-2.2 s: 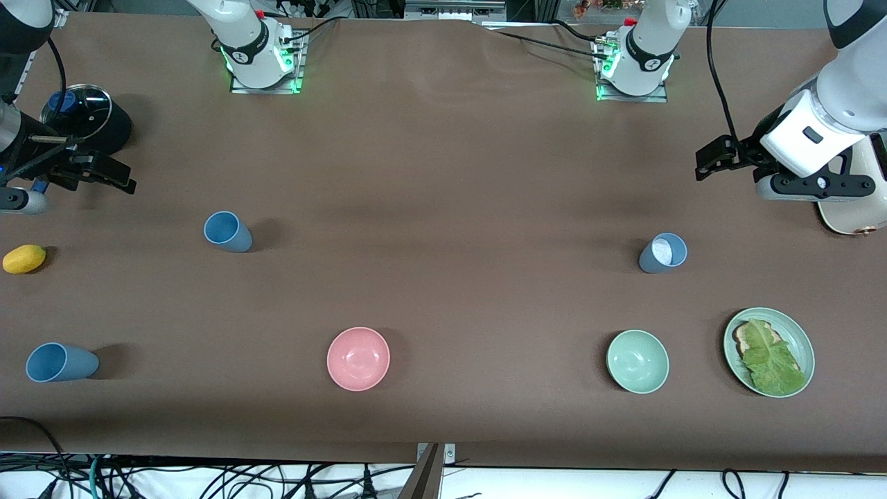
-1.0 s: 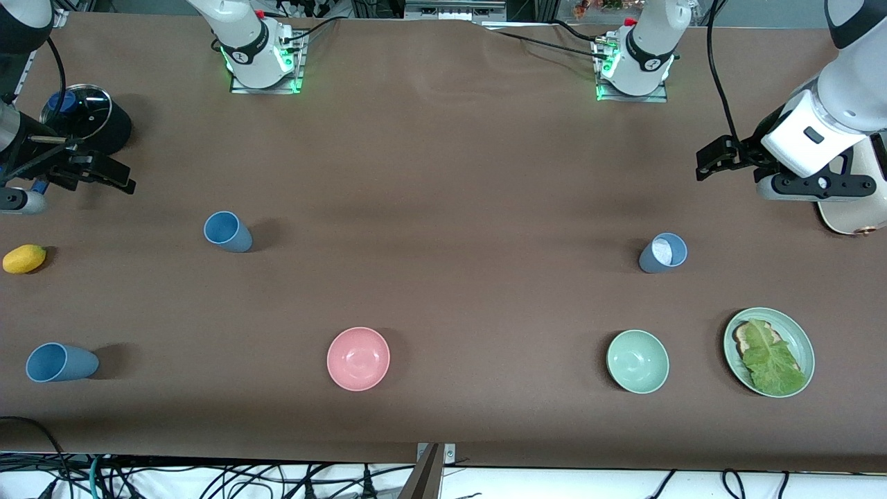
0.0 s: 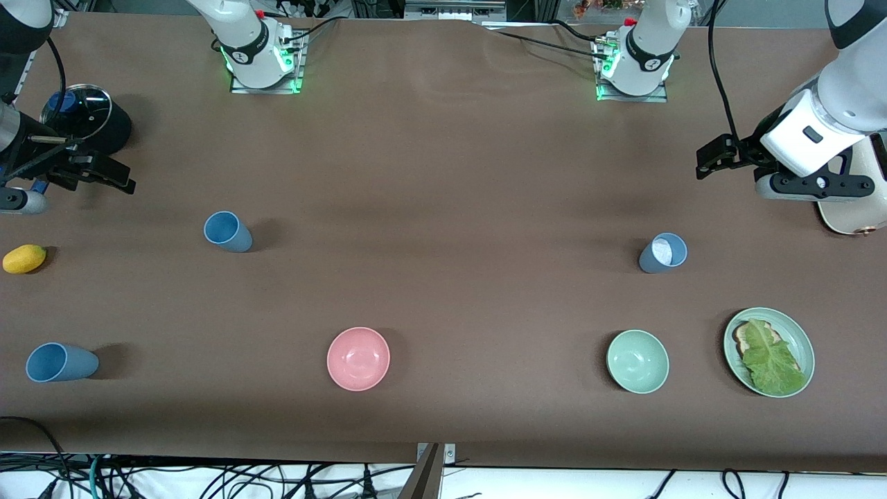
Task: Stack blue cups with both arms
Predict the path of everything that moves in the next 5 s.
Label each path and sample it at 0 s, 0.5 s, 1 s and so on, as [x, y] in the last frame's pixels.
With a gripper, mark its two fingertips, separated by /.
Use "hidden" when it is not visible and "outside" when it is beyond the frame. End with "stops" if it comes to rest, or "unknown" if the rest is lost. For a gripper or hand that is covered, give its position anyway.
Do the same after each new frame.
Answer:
blue cup: [227, 231] [227, 231] [227, 231] [227, 231] [227, 231] [227, 231] [227, 231] [228, 230] [228, 226] [239, 231] [280, 232]
blue cup with pale interior: [663, 252] [663, 252] [663, 252] [663, 252] [663, 252] [663, 252] [659, 252] [626, 249] [534, 235] [483, 231] [472, 232]
robot's left gripper: [700, 173]/[753, 176] [702, 169]/[755, 171] [711, 179]/[763, 180] [708, 221]/[757, 221] [679, 240]/[721, 243] [668, 246]/[699, 250] [679, 259]/[681, 260] [644, 253]/[646, 254] [542, 233]/[544, 233] [485, 231]/[487, 231] [478, 234]/[500, 233]
robot's right gripper: [78, 186]/[131, 189] [78, 186]/[131, 189] [78, 186]/[131, 189] [89, 197]/[139, 201] [136, 226]/[179, 230] [169, 229]/[207, 232] [178, 222]/[216, 226] [188, 220]/[220, 223] [207, 222]/[212, 223] [215, 225]/[217, 226] [263, 227]/[265, 228]

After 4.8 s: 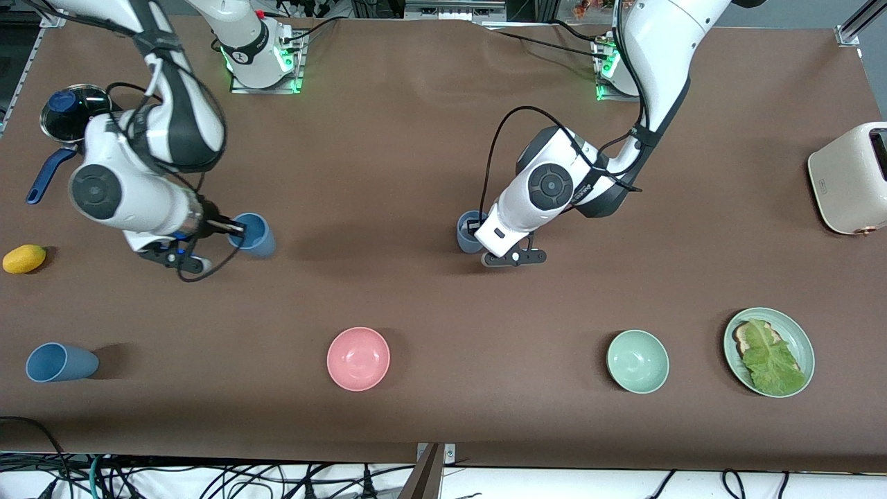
blue cup: [251, 234] [321, 229] [406, 221] [461, 224] [472, 225] [475, 223] [474, 216] [473, 217] [473, 225] stops
robot's left gripper: [481, 234]/[491, 234] [487, 227]/[524, 225] [582, 215]/[627, 220] [647, 169]/[701, 178] [691, 164]/[743, 174] stops
robot's right gripper: [233, 229]/[235, 229] [304, 219]/[307, 220] [396, 206]/[398, 208] [449, 210]/[451, 212] [462, 212]/[464, 214] [467, 210]/[468, 212] [463, 202]/[465, 204] [462, 203]/[464, 204] [459, 196]/[469, 210] [432, 203]/[456, 236] [351, 211]/[384, 240]

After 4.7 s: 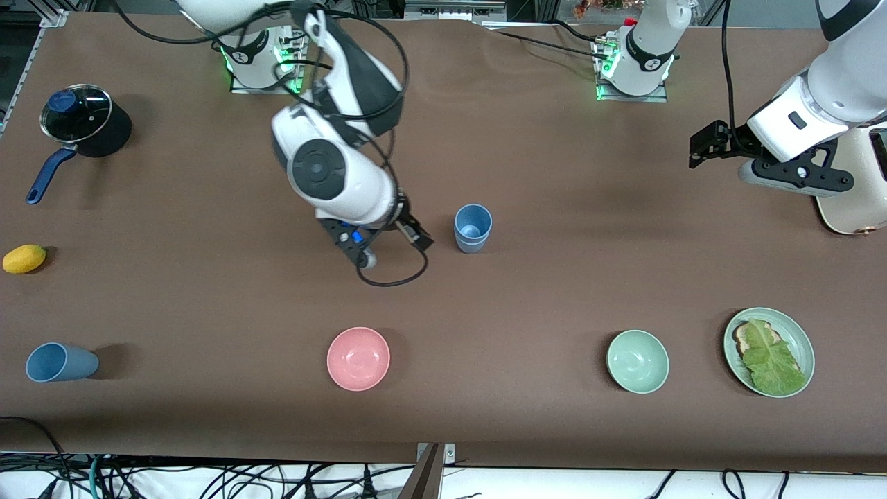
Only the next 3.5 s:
robot's right gripper: [396, 206]/[424, 238] [318, 213]/[355, 238] [234, 217]/[278, 234] [149, 197]/[197, 210] [88, 153]/[143, 156] [93, 163]/[148, 165] [86, 164]/[140, 167] [95, 170]/[149, 172]

